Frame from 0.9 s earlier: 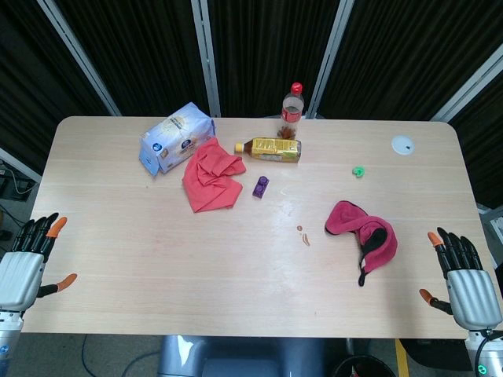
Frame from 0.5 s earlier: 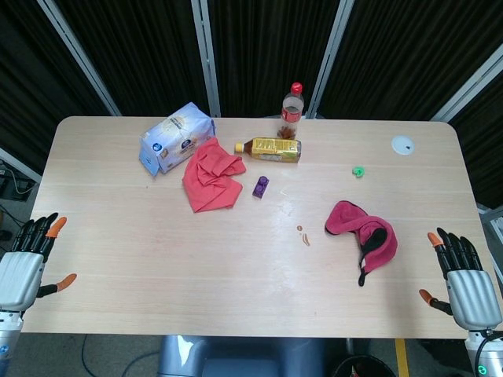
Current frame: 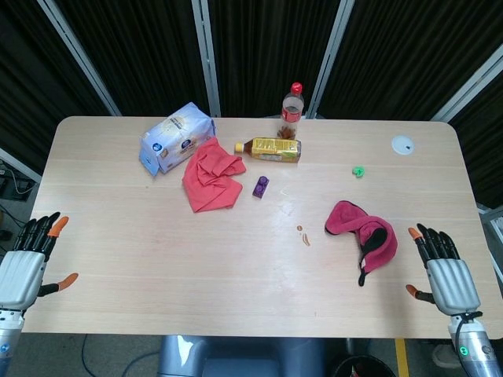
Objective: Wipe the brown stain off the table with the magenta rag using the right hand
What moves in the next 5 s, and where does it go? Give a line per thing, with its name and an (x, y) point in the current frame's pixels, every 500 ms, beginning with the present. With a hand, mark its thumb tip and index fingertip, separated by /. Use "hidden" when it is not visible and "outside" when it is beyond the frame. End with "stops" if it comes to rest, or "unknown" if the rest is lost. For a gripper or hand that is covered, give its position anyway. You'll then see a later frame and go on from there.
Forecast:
magenta rag with black trim: (365, 233) (365, 233) (365, 233) (361, 232) (349, 228) (306, 233) (301, 237) (336, 232) (354, 226) (292, 249) (294, 248)
right robot hand: (407, 286)/(409, 229) (386, 273)/(382, 220) (385, 261)/(380, 209) (372, 249)/(369, 210) (355, 241)/(354, 214) (308, 247)/(303, 224) (307, 253)/(302, 231) (345, 246)/(344, 224) (356, 244)/(356, 221) (292, 268)/(285, 245) (308, 258)/(301, 234)

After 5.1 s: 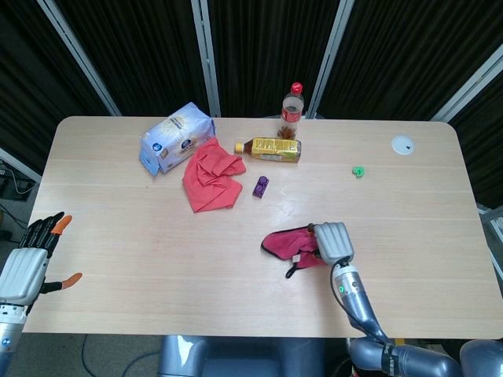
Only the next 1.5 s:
magenta rag with black trim: (299, 246) (354, 226) (359, 234) (355, 241)
right robot hand: (315, 254)/(310, 229) (368, 235)/(365, 207) (390, 244)/(386, 201) (402, 257)/(402, 201)

